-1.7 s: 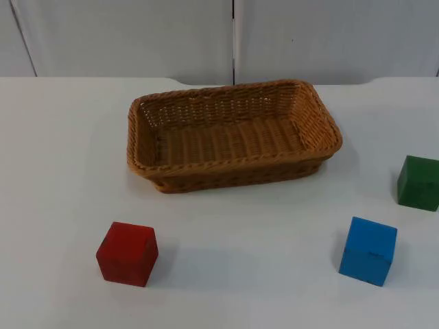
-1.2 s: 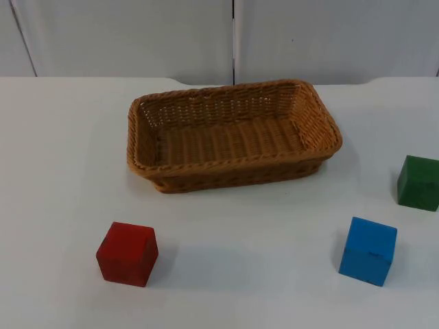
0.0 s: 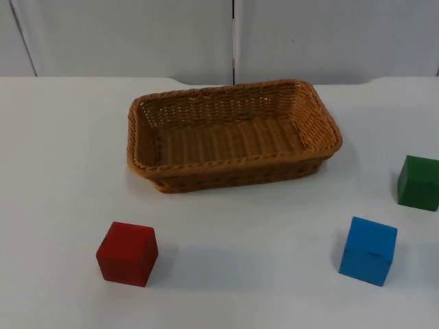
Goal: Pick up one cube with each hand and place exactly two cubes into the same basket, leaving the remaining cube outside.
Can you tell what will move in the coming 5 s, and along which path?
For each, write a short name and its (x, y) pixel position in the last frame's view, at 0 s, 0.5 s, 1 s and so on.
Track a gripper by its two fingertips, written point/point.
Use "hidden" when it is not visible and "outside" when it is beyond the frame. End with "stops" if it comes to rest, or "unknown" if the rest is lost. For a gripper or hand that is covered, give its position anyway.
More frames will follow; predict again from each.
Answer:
robot's left gripper: outside outside outside outside/(3, 154) outside/(39, 167) (38, 195)/(104, 205) (62, 201)/(125, 209) (67, 221)/(128, 229) (92, 241)/(151, 255) (101, 251)/(158, 264) (101, 251)/(157, 265)
robot's right gripper: outside outside outside outside (408, 184)/outside (394, 202)/(424, 155) (381, 233)/(409, 187) (366, 254)/(392, 207) (359, 266)/(384, 220) (356, 281)/(381, 235) (353, 275)/(373, 240)

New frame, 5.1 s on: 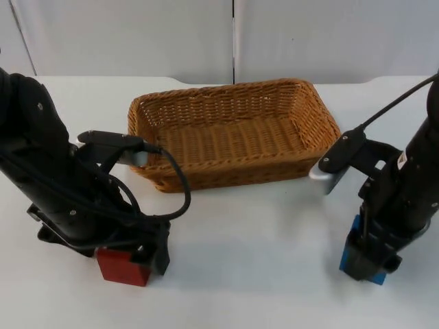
red cube: (127, 254) (124, 255) (115, 168) (107, 98) (110, 95) (129, 85) (149, 75) (168, 93) (185, 116) (184, 123) (184, 131)
blue cube: (369, 249) (378, 232) (407, 132) (429, 49) (418, 41) (379, 47) (340, 54) (309, 73) (283, 93) (280, 107) (278, 118)
robot's left gripper: (102, 252)/(155, 265) (112, 261)/(144, 267) (114, 178)/(148, 181) (97, 105)/(135, 106) (97, 106)/(135, 107) (108, 87)/(145, 88) (141, 80)/(174, 82) (167, 97)/(196, 102) (179, 115)/(205, 121) (177, 123)/(203, 130) (177, 127)/(202, 134)
robot's right gripper: (354, 271)/(371, 242) (361, 251)/(375, 227) (381, 139)/(403, 117) (408, 58)/(437, 40) (403, 45)/(433, 27) (366, 55)/(397, 42) (310, 63)/(338, 53) (274, 70)/(299, 63) (262, 100)/(284, 93) (259, 117)/(282, 110) (259, 121)/(281, 114)

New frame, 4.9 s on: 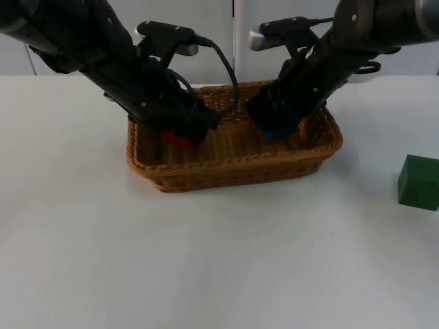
red cube: (184, 129) (183, 137) (185, 143) stops
blue cube: (278, 118) (278, 117) (278, 117) (272, 122) stops
robot's left gripper: (177, 127)/(202, 134) (177, 138)/(201, 146) (176, 148)/(202, 157) (172, 147)/(211, 159) (173, 76)/(215, 88) outside outside outside outside outside outside
robot's right gripper: (259, 121)/(281, 114) (259, 121)/(281, 114) (259, 121)/(281, 114) (257, 122)/(283, 114) (265, 42)/(293, 33) outside outside outside outside outside outside

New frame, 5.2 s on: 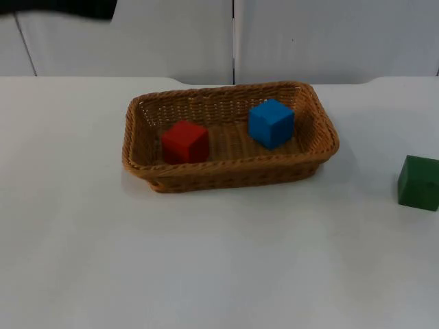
robot's left gripper: outside outside/(11, 13) outside outside outside outside outside outside outside outside outside

